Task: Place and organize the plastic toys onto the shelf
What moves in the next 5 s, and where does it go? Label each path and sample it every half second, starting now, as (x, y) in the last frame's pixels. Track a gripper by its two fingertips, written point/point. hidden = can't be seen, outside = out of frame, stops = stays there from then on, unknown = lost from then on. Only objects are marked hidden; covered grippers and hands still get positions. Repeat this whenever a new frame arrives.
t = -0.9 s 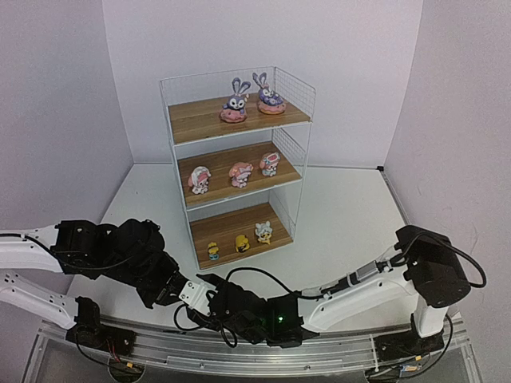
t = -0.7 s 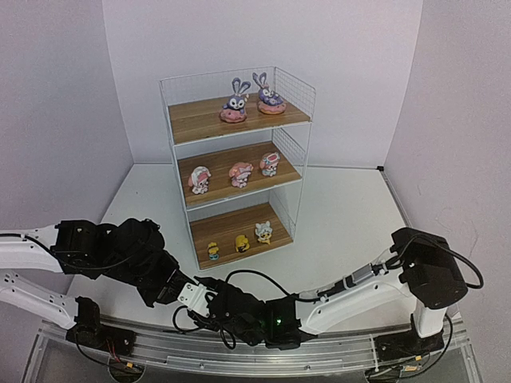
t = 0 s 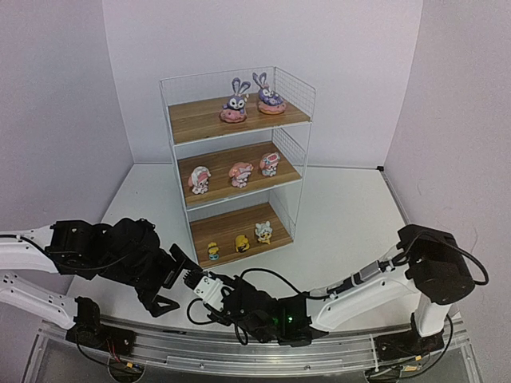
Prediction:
purple bunny toy in ice cream cone: hidden (232, 274) (235, 203) (202, 147) (194, 108) (195, 91) (191, 105) stops
robot's left gripper: (178, 305)/(201, 270) (161, 269)/(179, 233) (145, 250)/(180, 233) (136, 261)/(170, 246) (135, 267)/(167, 252) (138, 268)/(169, 253) (137, 276)/(168, 261) (137, 278)/(167, 262) (137, 278)/(167, 262) (142, 279)/(172, 263) (139, 277)/(167, 259)
robot's right gripper: (203, 286)/(211, 275) (227, 269)/(237, 258) (220, 177)/(230, 171) (186, 122)/(199, 117) (185, 106)/(199, 101) (187, 83)/(202, 79) (179, 98)/(193, 93) (176, 98)/(200, 90) (169, 103)/(206, 90) (227, 105)/(267, 94) (347, 222)/(378, 229)

